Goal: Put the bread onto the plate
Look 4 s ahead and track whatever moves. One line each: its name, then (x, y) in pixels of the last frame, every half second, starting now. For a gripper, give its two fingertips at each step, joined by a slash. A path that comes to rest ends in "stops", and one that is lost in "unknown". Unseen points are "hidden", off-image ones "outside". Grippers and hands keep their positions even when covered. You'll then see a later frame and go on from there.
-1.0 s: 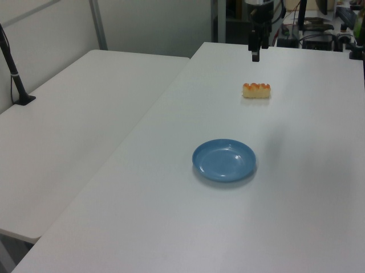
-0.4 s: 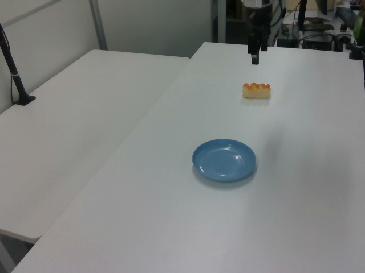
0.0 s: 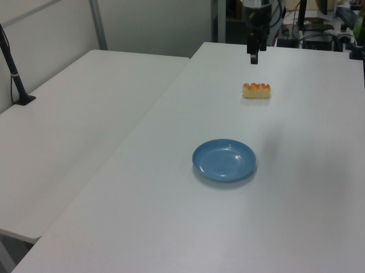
golden bread roll: (257, 90) (257, 90) (257, 90) (255, 90) (246, 88) (232, 99) (223, 138) (218, 157) (218, 157)
black robot gripper: (254, 63)/(262, 50) (259, 59)/(266, 47) (257, 87)/(262, 73) (256, 98)/(259, 88) (247, 94)/(250, 86) (232, 105)/(237, 95) (222, 142)/(228, 131) (216, 148)/(224, 135) (215, 134)/(224, 119)

